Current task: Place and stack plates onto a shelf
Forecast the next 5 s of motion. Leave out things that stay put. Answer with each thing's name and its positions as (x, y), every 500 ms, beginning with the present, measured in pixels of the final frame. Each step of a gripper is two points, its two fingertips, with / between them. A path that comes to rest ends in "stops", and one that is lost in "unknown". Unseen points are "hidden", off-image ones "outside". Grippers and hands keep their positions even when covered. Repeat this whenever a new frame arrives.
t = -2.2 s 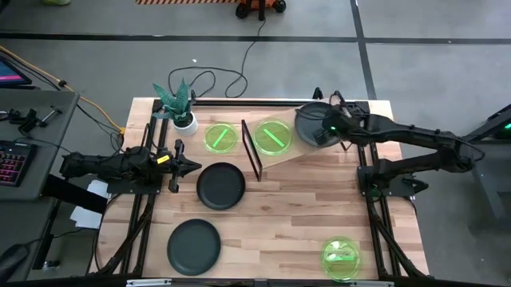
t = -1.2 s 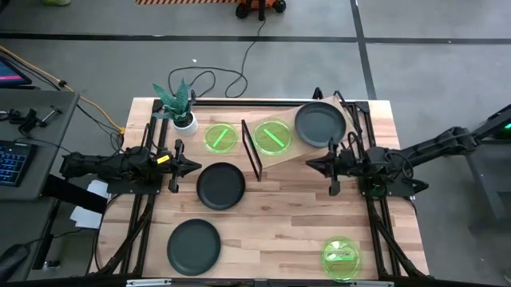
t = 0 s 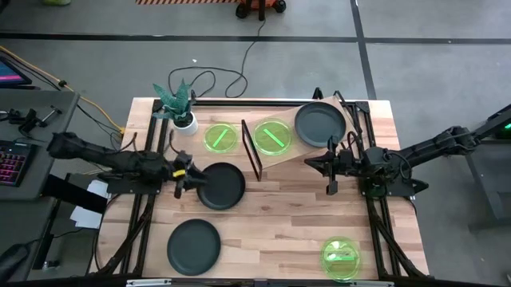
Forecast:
black plate: (221, 186) (221, 186) (221, 186) (221, 187) (224, 184) (244, 157) (264, 130) (287, 105) (310, 108) (313, 118) (311, 123)
robot's left gripper: (209, 178)/(208, 184) (198, 172)/(202, 177) (196, 175)/(201, 180) (199, 176)/(204, 181) (205, 176)/(205, 177) (208, 164)/(208, 164) (234, 120)/(234, 120) (270, 84)/(271, 84) (296, 92)/(296, 92) (299, 94)/(300, 95) (298, 93)/(301, 97)

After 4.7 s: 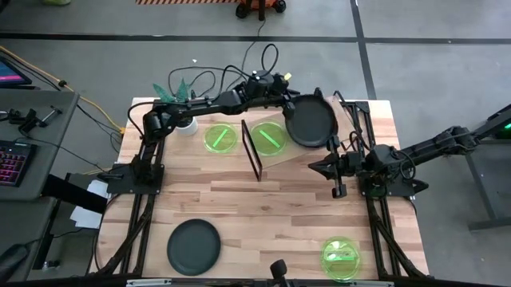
robot's left gripper: (299, 94)/(300, 96) (294, 84)/(296, 89) (262, 114)/(262, 115) (243, 138)/(243, 138) (242, 138)/(242, 138) (242, 139)/(242, 139) (242, 136)/(242, 136) stops
robot's right gripper: (309, 166)/(309, 166) (307, 158)/(307, 158) (308, 138)/(308, 138) (301, 137)/(301, 137) (303, 128)/(303, 128) (309, 126)/(309, 126) (308, 125)/(308, 125) (310, 124)/(310, 124) (274, 142)/(274, 142) (271, 145)/(271, 145) (277, 138)/(277, 138)

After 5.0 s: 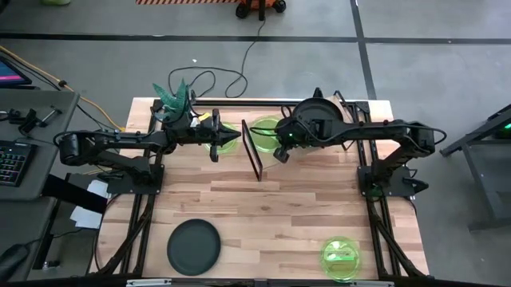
translucent green plate: (221, 138) (221, 138) (221, 138) (221, 138) (220, 136) (219, 134) (220, 140) (226, 136) (255, 135) (272, 133) (272, 132)
robot's left gripper: (241, 134)/(241, 134) (239, 138)/(239, 138) (228, 153)/(228, 159) (220, 150)/(221, 160) (219, 144)/(221, 152) (219, 147)/(219, 147) (220, 158)/(220, 158) (222, 142)/(222, 142) (260, 139)/(260, 139) (268, 150)/(268, 150) (267, 144)/(267, 147)
robot's right gripper: (277, 138)/(277, 138) (297, 131)/(297, 131) (304, 140)/(304, 140) (302, 138)/(302, 138) stops

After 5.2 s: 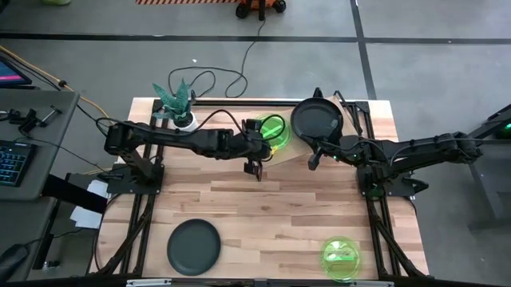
blue-gray plate: (194, 247) (194, 247) (194, 247) (194, 247) (194, 247) (199, 242) (218, 219) (211, 217) (209, 215) (213, 204) (223, 181)
robot's left gripper: (267, 140)/(267, 146) (259, 151)/(259, 158) (247, 154)/(247, 161) (247, 155)/(247, 161) (213, 218)/(211, 223) (203, 240)/(202, 246) (227, 207)/(227, 209) (213, 203)/(213, 205) (199, 187)/(201, 195) (201, 186)/(202, 193) (206, 187)/(206, 188)
robot's right gripper: (301, 136)/(301, 136) (298, 142)/(298, 142) (297, 145)/(297, 145) stops

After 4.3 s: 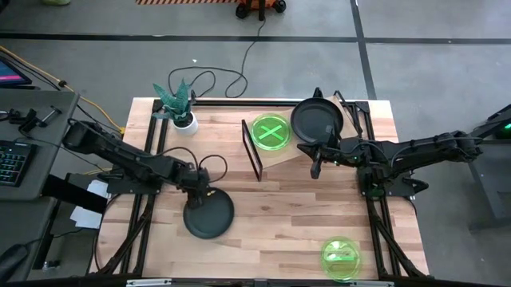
blue-gray plate: (208, 213) (219, 190) (229, 167) (247, 142) (285, 116) (296, 116) (307, 116) (314, 117) stops
robot's left gripper: (199, 187)/(201, 195) (203, 187)/(203, 187) (214, 175)/(214, 175) (227, 111)/(227, 111) (275, 90)/(275, 90) (302, 84)/(302, 84) (300, 91)/(300, 91) (299, 92)/(300, 95) (288, 96)/(289, 103) (264, 166)/(262, 172) (225, 154)/(223, 160)
robot's right gripper: (297, 146)/(297, 146) (297, 146)/(297, 146) (297, 146)/(297, 146) (296, 175)/(296, 175) (301, 192)/(301, 192) (301, 192)/(301, 192) (300, 191)/(300, 191) (299, 188)/(299, 188) (297, 176)/(297, 176) (299, 195)/(299, 195) (326, 251)/(326, 251)

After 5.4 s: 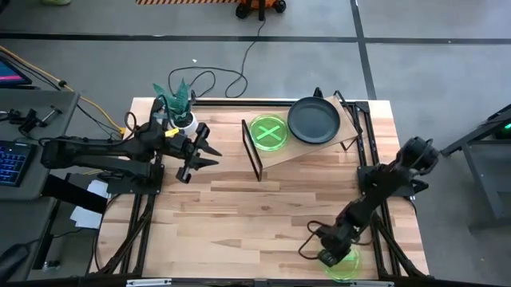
translucent green plate: (341, 259) (311, 246) (305, 239) (299, 232) (294, 228) (290, 233) (283, 241) (275, 241) (252, 187) (272, 120) (267, 132)
robot's left gripper: (222, 155)/(219, 161) (224, 150)/(223, 156) (225, 151)/(224, 157) (226, 150)/(224, 156) (226, 150)/(225, 156) (226, 150)/(225, 156) (226, 149)/(225, 155) (226, 149)/(225, 155) (220, 147)/(220, 153) (210, 148)/(209, 154) (211, 145)/(210, 151)
robot's right gripper: (336, 264)/(336, 264) (309, 248)/(309, 247) (290, 223)/(290, 223) (307, 213)/(307, 213) (303, 215)/(308, 210) (299, 221)/(302, 218) (295, 223)/(295, 223) (282, 221)/(282, 221) (264, 167)/(264, 167) (291, 109)/(291, 109) (284, 117)/(284, 117)

